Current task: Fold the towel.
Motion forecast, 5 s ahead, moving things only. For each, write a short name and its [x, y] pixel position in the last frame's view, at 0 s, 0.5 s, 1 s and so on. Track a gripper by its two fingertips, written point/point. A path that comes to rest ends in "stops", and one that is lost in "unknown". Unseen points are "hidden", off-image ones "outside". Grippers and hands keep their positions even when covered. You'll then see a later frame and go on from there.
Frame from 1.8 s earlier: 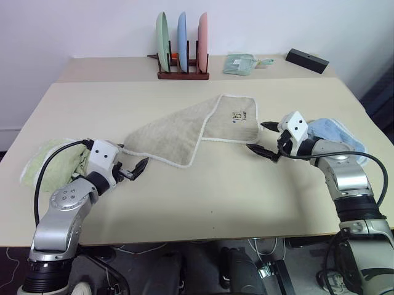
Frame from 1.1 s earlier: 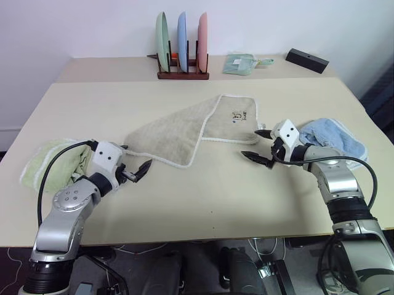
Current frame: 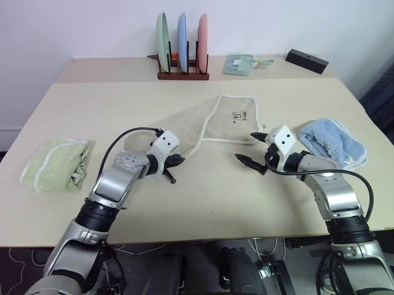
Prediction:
beige towel: [194, 128] [192, 148] [174, 169] [166, 177] [167, 176] [174, 168] [184, 155] [186, 149] [184, 149] [185, 141] [187, 102]
left gripper: [182, 155]/[185, 159] [172, 187]/[176, 192] [139, 213]/[142, 219] [128, 221]/[132, 227] [131, 220]/[135, 226] [133, 199]/[136, 205] [133, 154]/[137, 157] [133, 143]/[137, 146] [132, 154]/[136, 158] [132, 144]/[137, 147] [109, 81]/[113, 85]
right gripper: [250, 134]/[235, 154] [251, 127]/[236, 147] [238, 116]/[234, 142] [218, 116]/[223, 139] [214, 118]/[219, 129] [231, 116]/[234, 119] [246, 114]/[248, 117] [246, 130]/[248, 135] [240, 150]/[243, 161] [251, 125]/[258, 146] [273, 70]/[273, 84]

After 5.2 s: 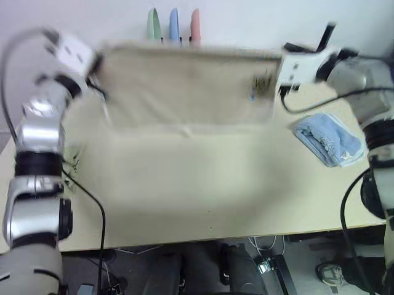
beige towel: [188, 87] [188, 127] [194, 169] [185, 160] [185, 160] [185, 160] [187, 158] stops
left gripper: [100, 57]/[103, 60] [108, 133]/[114, 136] [113, 183]/[119, 188] [104, 152]/[111, 155] [100, 144]/[114, 150] [95, 132]/[116, 141] [143, 148]/[157, 165] [182, 167]/[190, 190] stops
right gripper: [282, 48]/[280, 59] [268, 114]/[271, 117] [285, 168]/[287, 172] [260, 132]/[262, 135] [267, 122]/[262, 135] [279, 109]/[267, 135] [269, 131]/[262, 145] [257, 144]/[259, 149] [267, 143]/[269, 148] [273, 138]/[276, 143] [257, 140]/[260, 148]

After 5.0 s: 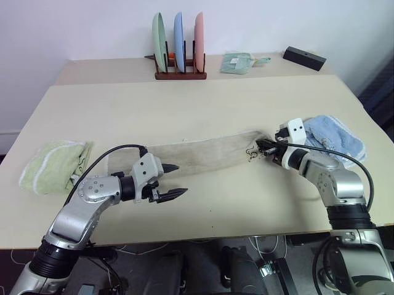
beige towel: [188, 157] [189, 157] [190, 157] [198, 156] [229, 154] [216, 158] [212, 160] stops
left gripper: [180, 167]/[188, 189] [179, 168]/[187, 190] [179, 168]/[188, 190] [181, 165]/[190, 186] [181, 161]/[190, 182] [184, 161]/[193, 183] [183, 164]/[192, 185] [181, 165]/[191, 185] [178, 164]/[186, 180] [173, 163]/[178, 172] [168, 161]/[170, 165]
right gripper: [255, 141]/[259, 149] [271, 149]/[267, 153] [261, 151]/[263, 156] [269, 140]/[278, 155] [308, 138]/[310, 144] [254, 139]/[256, 142] [232, 160]/[230, 163] [250, 139]/[246, 148] [242, 133]/[238, 141] [234, 132]/[228, 145] [226, 132]/[218, 149]

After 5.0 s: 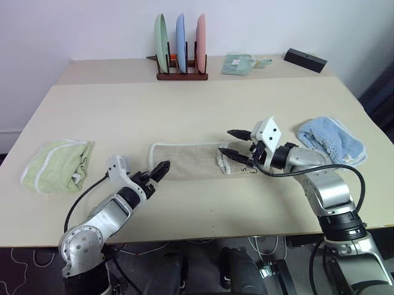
beige towel: [212, 160] [207, 159] [200, 158] [196, 159] [197, 159] [196, 159] [193, 159] [193, 159] [193, 159] [237, 148] [309, 129]
left gripper: [169, 161]/[170, 165] [184, 160]/[186, 164] [206, 160]/[208, 162] [212, 165]/[215, 167] [206, 152]/[220, 168] [179, 146]/[185, 151] [177, 163]/[183, 168] [172, 149]/[178, 154] [160, 158]/[166, 163] [166, 159]/[172, 164] [178, 157]/[184, 163]
right gripper: [227, 132]/[218, 149] [234, 134]/[225, 150] [246, 134]/[235, 149] [254, 135]/[242, 148] [245, 133]/[235, 145] [211, 130]/[209, 133] [206, 162]/[204, 165] [227, 140]/[212, 159] [209, 158]/[211, 165] [244, 150]/[247, 154] [315, 130]/[317, 135]

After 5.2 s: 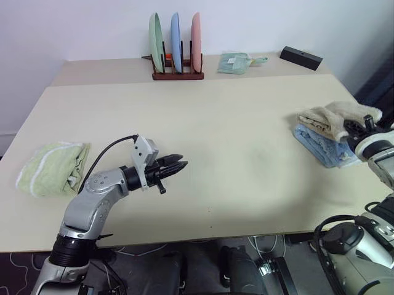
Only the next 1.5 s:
beige towel: [337, 121] [334, 128] stops
left gripper: [183, 156]/[188, 162] [186, 161]/[191, 167] [175, 151]/[180, 156] [156, 145]/[162, 150]
right gripper: [344, 122]/[345, 127] [339, 130]/[341, 146] [350, 112]/[350, 135] [319, 108]/[305, 129]

